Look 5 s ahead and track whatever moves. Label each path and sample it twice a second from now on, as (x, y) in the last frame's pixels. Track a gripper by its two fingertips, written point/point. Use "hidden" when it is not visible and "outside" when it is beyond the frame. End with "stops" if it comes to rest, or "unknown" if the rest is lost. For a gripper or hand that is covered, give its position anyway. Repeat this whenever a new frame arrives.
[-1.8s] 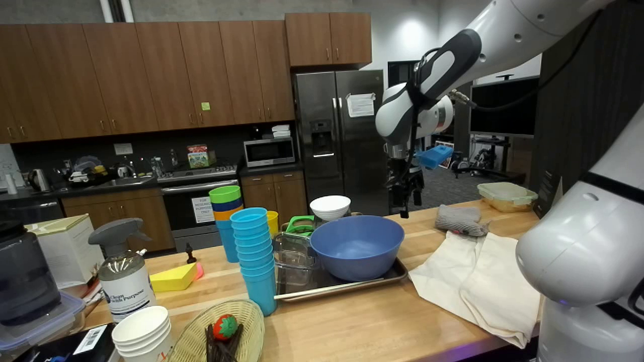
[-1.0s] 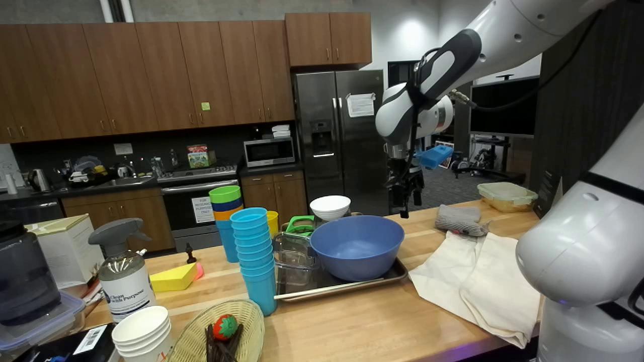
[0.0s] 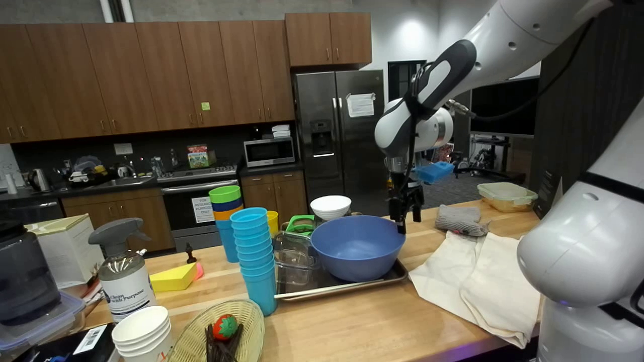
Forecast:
large blue bowl: (358, 247) (358, 248) (358, 248) (358, 248) (360, 247) (381, 237) stops
metal baking tray: (333, 262) (333, 262) (333, 262) (333, 262) (335, 261) (341, 258) stops
small white bowl: (330, 207) (330, 207) (330, 207) (330, 207) (331, 207) (320, 209) stops
green plastic utensil: (300, 227) (300, 227) (300, 227) (300, 227) (301, 227) (291, 234) stops
clear plastic container: (292, 258) (292, 258) (292, 258) (292, 258) (295, 258) (318, 258) (327, 259) stops
clear plastic container: (335, 222) (335, 222) (335, 222) (335, 222) (336, 222) (324, 224) stops
white cloth: (484, 283) (484, 283) (484, 283) (484, 283) (484, 283) (484, 282) (481, 278) (481, 278) (479, 278) (477, 276) (476, 270)
gripper: (417, 224)/(403, 234) (421, 231)/(402, 242) (418, 227)/(398, 237) (418, 228)/(399, 239) (423, 228)/(401, 238) (473, 242)/(450, 250) (480, 239)/(457, 247) (480, 239)/(457, 247) (478, 238)/(456, 247) (469, 239)/(450, 245) (456, 239)/(450, 242)

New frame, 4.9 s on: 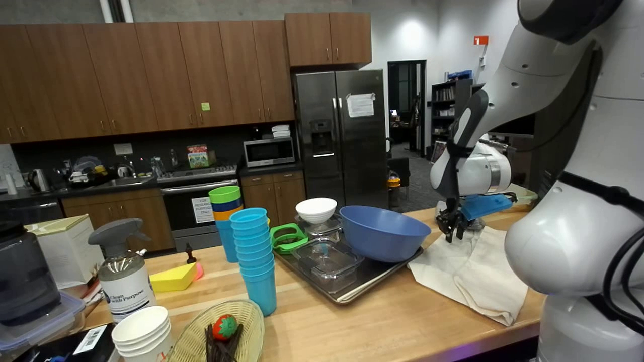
gripper: (459, 239)/(449, 242) (452, 240)/(451, 240) (451, 239)/(451, 239) (456, 237)/(450, 240) (457, 236)/(448, 239) (465, 240)/(445, 246) (469, 245)/(444, 250) (467, 248)/(441, 252) (466, 251)/(439, 254) (466, 250)/(439, 253) (471, 248)/(440, 249)

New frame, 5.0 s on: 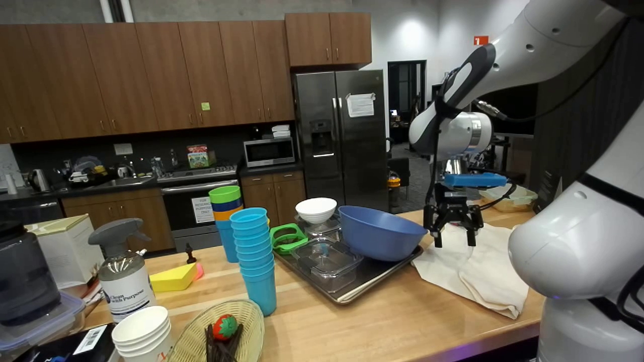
large blue bowl: (381, 233) (378, 233) (373, 230) (373, 230) (374, 229) (374, 229) (374, 229) (370, 227) stops
gripper: (471, 248)/(440, 249) (457, 239)/(426, 238) (456, 233)/(427, 234) (469, 241)/(437, 243) (467, 239)/(434, 241) (467, 239)/(434, 241) (461, 244)/(427, 243) (458, 243)/(424, 242) (447, 255)/(413, 254) (446, 256)/(412, 254) (457, 263)/(421, 261)

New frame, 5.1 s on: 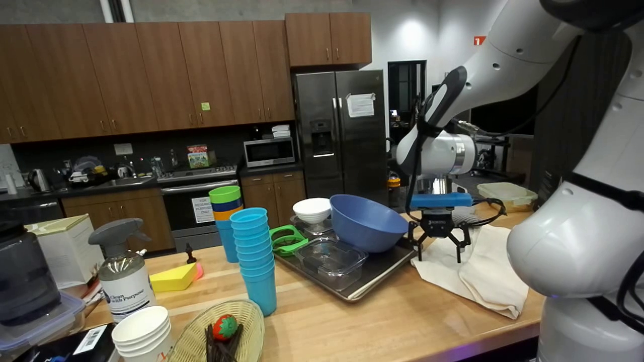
gripper: (458, 264)/(422, 262) (459, 267)/(424, 264) (466, 267)/(429, 267) (464, 263)/(427, 263) (458, 258)/(423, 257) (451, 254)/(417, 251) (451, 255)/(418, 252) (452, 256)/(418, 253) (453, 257)/(419, 254) (451, 255)/(418, 252) (446, 250)/(415, 245)

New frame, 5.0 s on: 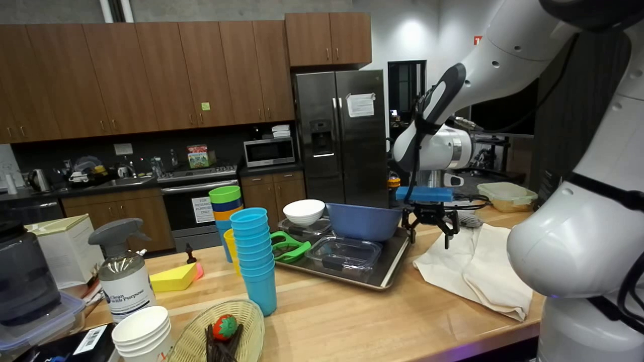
gripper: (446, 250)/(415, 245) (456, 251)/(425, 249) (462, 252)/(431, 251) (457, 256)/(438, 255) (448, 254)/(447, 254) (456, 256)/(447, 257) (458, 256)/(444, 257) (469, 253)/(439, 255) (450, 250)/(420, 248) (439, 249)/(413, 246) (448, 250)/(420, 250)

